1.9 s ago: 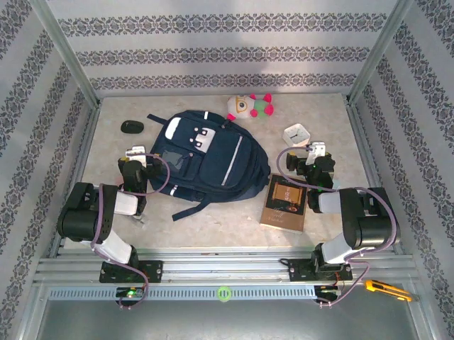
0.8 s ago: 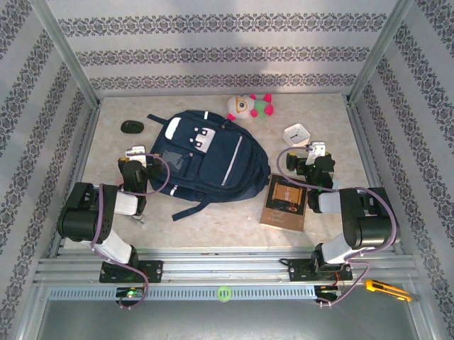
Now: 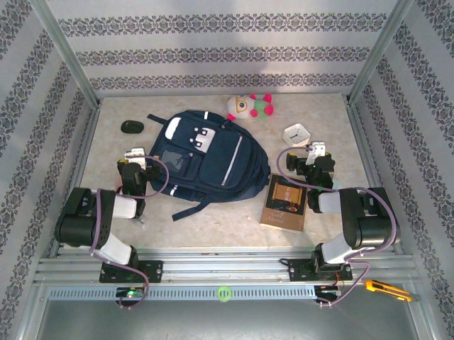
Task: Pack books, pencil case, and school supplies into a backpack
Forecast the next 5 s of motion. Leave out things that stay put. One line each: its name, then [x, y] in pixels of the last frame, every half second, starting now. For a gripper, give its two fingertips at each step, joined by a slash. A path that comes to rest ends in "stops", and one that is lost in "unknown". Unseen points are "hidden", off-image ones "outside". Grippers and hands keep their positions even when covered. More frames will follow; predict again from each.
navy blue backpack: [209, 157] [209, 157] [209, 157] [210, 161] [210, 166] [211, 167] [212, 166] [214, 165] [214, 165] [212, 163] [206, 165]
pink, white and green plush toy: [250, 107] [250, 107] [250, 107] [251, 107] [253, 106] [255, 106] [257, 105] stops
left gripper: [152, 161]/[121, 162] [150, 144]/[144, 141] [173, 170]/[170, 164] [175, 169]/[172, 163] [177, 168]/[174, 162] [189, 174]/[187, 168] [208, 185]/[206, 180] [227, 197]/[226, 191] [241, 195]/[239, 191] [237, 188]/[235, 184] [220, 167]/[219, 164]
right gripper: [292, 154]/[328, 154] [282, 137]/[287, 132] [241, 152]/[242, 145] [241, 156]/[242, 150] [242, 160]/[243, 154] [247, 166]/[248, 159] [255, 171]/[257, 165] [263, 177]/[265, 170] [266, 182]/[268, 176] [268, 185]/[271, 179] [273, 171]/[285, 162]

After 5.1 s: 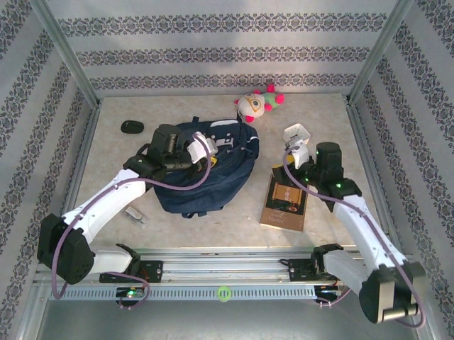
left gripper: [216, 162]/[215, 159] [210, 156]/[209, 153] [210, 153]/[208, 150] [205, 146]/[204, 143] [204, 144]/[202, 141] stops
right gripper: [274, 168]/[288, 157] [259, 172]/[269, 159] [253, 162]/[258, 151] [250, 159]/[255, 152] [248, 163]/[249, 159] [250, 165]/[250, 161] [251, 170]/[253, 165] [252, 183]/[260, 175] [245, 177]/[252, 166] [242, 168]/[248, 159] [244, 164]/[250, 157]

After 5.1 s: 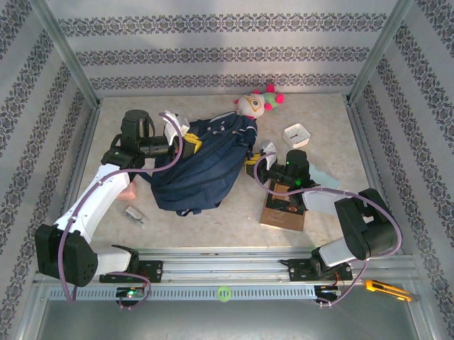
navy blue backpack: [200, 162] [200, 160] [205, 161] [207, 163] [209, 163] [209, 161] [212, 161] [215, 161] [216, 161] [218, 158] [218, 153]
left gripper: [201, 144]/[200, 142] [199, 140]/[197, 137] [211, 144]/[209, 141] [215, 149]/[214, 146] [218, 149]/[217, 146] [222, 149]/[220, 146] [220, 165]/[218, 161] [218, 181]/[216, 176] [223, 190]/[222, 185] [223, 178]/[222, 175] [223, 163]/[222, 160]
right gripper: [245, 163]/[250, 157] [247, 160]/[249, 157] [241, 175]/[243, 173] [243, 177]/[244, 174] [241, 176]/[242, 174] [238, 185]/[240, 183] [245, 188]/[246, 185] [252, 191]/[253, 188] [255, 193]/[255, 189] [257, 191]/[258, 188] [250, 191]/[251, 187]

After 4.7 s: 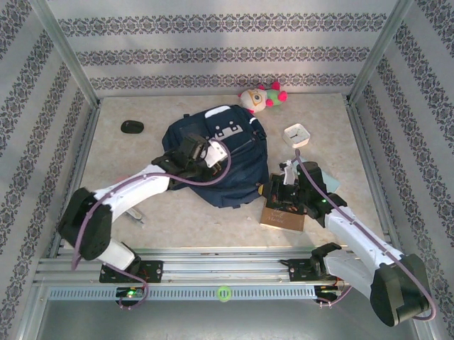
left gripper: [221, 169]/[219, 166] [225, 159]/[224, 156] [228, 156]/[228, 152] [228, 156]/[227, 152] [224, 158]/[220, 151] [221, 160]/[212, 148] [212, 182]/[201, 170] [211, 197]/[204, 188] [211, 194]/[208, 189] [202, 184]/[201, 181] [191, 173]/[190, 170]
right gripper: [259, 191]/[260, 187] [245, 191]/[245, 187] [225, 194]/[225, 190] [231, 187]/[232, 182] [238, 175]/[241, 169] [234, 165]/[236, 160] [228, 157]/[230, 153] [223, 152]/[225, 149] [221, 150]/[223, 147] [217, 151]/[219, 147] [210, 153]/[212, 150]

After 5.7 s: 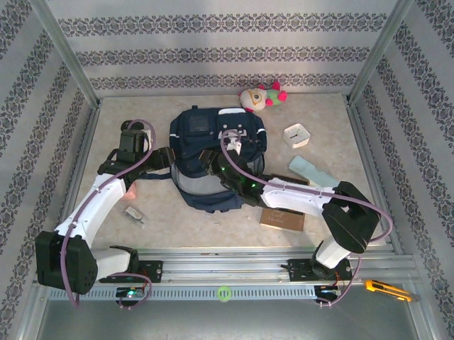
navy blue backpack: [217, 158] [217, 158] [217, 158] [217, 158] [222, 159] [235, 161] [244, 164] [218, 162] [199, 157] stops
brown book: [285, 203] [285, 203] [285, 203] [285, 203] [286, 203] [287, 203] [300, 204] stops
pink, white and green plush toy: [262, 98] [262, 98] [262, 98] [262, 98] [263, 98] [265, 97] [271, 98] stops
light blue pencil case: [314, 176] [314, 176] [314, 176] [314, 176] [314, 176] [314, 176] hidden [325, 171] [325, 171] hidden [325, 171]
left gripper: [175, 157]/[174, 154] [175, 161]/[174, 157] [201, 174]/[201, 168] [201, 175]/[200, 171] [208, 174]/[207, 171] [226, 167]/[225, 163] [231, 177]/[230, 174] [201, 178]/[201, 175] [182, 168]/[182, 164] [195, 161]/[194, 154] [235, 182]/[235, 176]
right gripper: [200, 157]/[202, 153] [195, 181]/[199, 175] [199, 190]/[203, 184] [222, 177]/[224, 173] [243, 164]/[244, 160] [262, 149]/[264, 145] [272, 168]/[273, 165] [243, 177]/[243, 174] [216, 171]/[217, 168] [264, 167]/[266, 161] [315, 190]/[318, 183]

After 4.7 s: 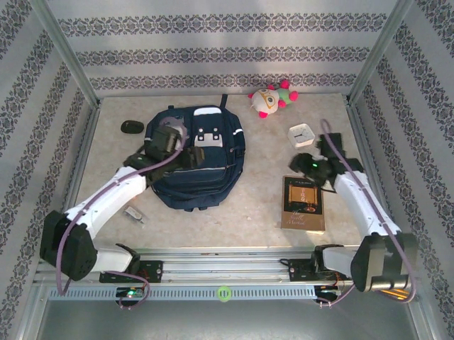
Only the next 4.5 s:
brown book: [303, 204] [294, 202] [280, 199] [278, 198] [278, 196] [279, 194] [278, 192] [276, 182] [274, 165] [272, 155]
left gripper: [204, 159]/[202, 151] [241, 184]/[241, 178] [253, 188]/[253, 182] [259, 190]/[259, 184] [263, 189]/[264, 183] [268, 189]/[269, 182] [269, 188]/[271, 182] [266, 182]/[267, 179] [260, 170]/[260, 166] [255, 162]/[255, 158]
right gripper: [290, 166]/[294, 159] [310, 196]/[308, 186] [300, 206]/[291, 191] [297, 206]/[290, 194] [296, 206]/[290, 195] [295, 207]/[291, 196] [294, 204]/[290, 195] [294, 189]/[291, 182] [290, 168]/[288, 162] [282, 161]/[280, 154]

